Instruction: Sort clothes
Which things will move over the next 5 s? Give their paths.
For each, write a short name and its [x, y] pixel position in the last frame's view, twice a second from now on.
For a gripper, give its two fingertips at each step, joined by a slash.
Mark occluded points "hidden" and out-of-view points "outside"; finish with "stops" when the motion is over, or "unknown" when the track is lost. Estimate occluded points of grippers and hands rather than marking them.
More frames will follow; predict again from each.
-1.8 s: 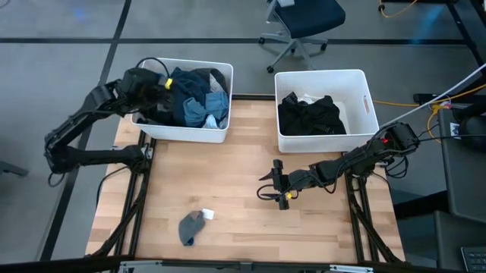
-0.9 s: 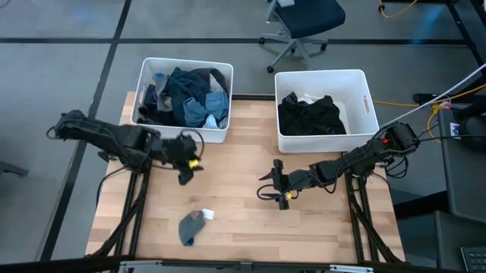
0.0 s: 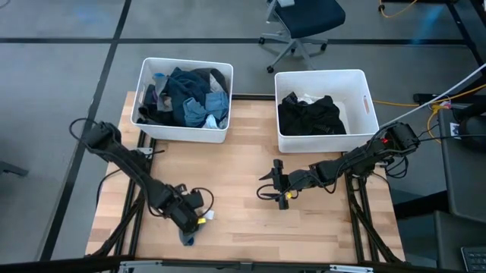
gray sock with white tag: [192, 226] [192, 225] [193, 222] [204, 200] [213, 147] [214, 103] [217, 84] [223, 82] stops
robot's left gripper: [194, 208]/[196, 216] [193, 209]/[195, 217] [194, 209]/[194, 210] [206, 195]/[206, 195] [212, 139]/[212, 140] [205, 81]/[205, 81] [206, 75]/[208, 77] [199, 85]/[205, 92] [216, 146]/[215, 151] [212, 160]/[212, 160] [211, 161]/[211, 161]
robot's right gripper: [260, 194]/[259, 180] [260, 194]/[259, 180] [260, 194]/[259, 180] [260, 194]/[259, 180] [260, 193]/[259, 179] [259, 194]/[258, 180] [258, 192]/[258, 179] [258, 192]/[257, 179] [268, 186]/[266, 172] [280, 179]/[280, 178] [295, 177]/[294, 177]

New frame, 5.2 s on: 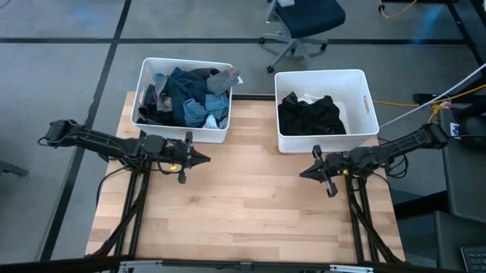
robot's left gripper: [211, 160]/[211, 161] [211, 160]/[211, 160] [210, 162]/[210, 162] [202, 169]/[202, 169] [197, 161]/[197, 161] [192, 158]/[192, 158] stops
robot's right gripper: [299, 176]/[299, 176] [305, 171]/[305, 170] [306, 174]/[306, 174] [306, 173]/[306, 173] [305, 174]/[305, 174] [307, 172]/[307, 172] [306, 168]/[306, 167] stops

